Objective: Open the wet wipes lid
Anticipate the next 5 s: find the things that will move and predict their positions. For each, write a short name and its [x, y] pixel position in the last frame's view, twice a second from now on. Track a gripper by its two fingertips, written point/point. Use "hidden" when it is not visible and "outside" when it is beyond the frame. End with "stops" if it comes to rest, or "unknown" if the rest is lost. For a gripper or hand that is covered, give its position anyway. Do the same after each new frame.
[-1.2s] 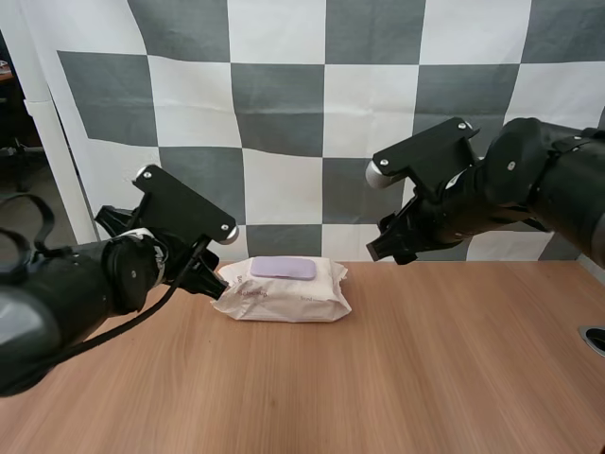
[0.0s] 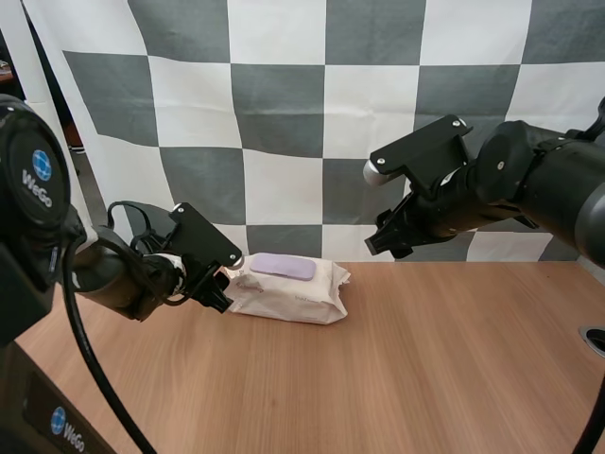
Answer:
left gripper: [232, 303]/[224, 276] [249, 307]/[241, 282] [262, 299]/[250, 283] [267, 296]/[254, 284] [270, 300]/[259, 290] [272, 304]/[261, 294] [272, 304]/[261, 294] [273, 303]/[261, 294] [274, 305]/[262, 295] [275, 309]/[261, 295] [278, 314]/[259, 291]
right gripper: [368, 244]/[379, 218] [366, 240]/[377, 215] [359, 245]/[370, 219] [351, 267]/[358, 243] [321, 291]/[328, 268] [302, 297]/[307, 274] [300, 291]/[304, 271] [297, 283]/[301, 266] [290, 264]/[293, 249] [285, 243]/[290, 224] [285, 223]/[293, 198]

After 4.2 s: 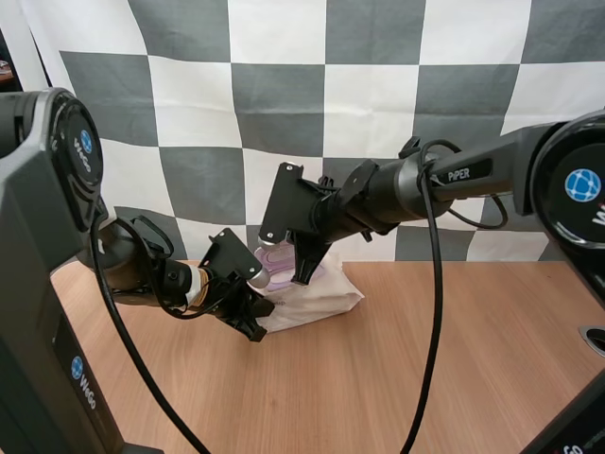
left gripper: [274, 306]/[263, 297] [276, 311]/[260, 294] [279, 315]/[258, 290] [281, 320]/[255, 287] [292, 290]/[269, 237] [304, 260]/[283, 188] [305, 249]/[281, 162] [265, 315]/[218, 232] [192, 294]/[100, 268] [129, 283]/[13, 296] [127, 311]/[18, 315]
right gripper: [285, 254]/[288, 239] [285, 235]/[291, 214] [285, 215]/[295, 188] [285, 196]/[298, 163] [331, 147]/[353, 106] [378, 99]/[409, 49] [412, 86]/[452, 25] [394, 211]/[445, 134] [382, 284]/[431, 209] [373, 325]/[419, 255] [371, 338]/[420, 275]

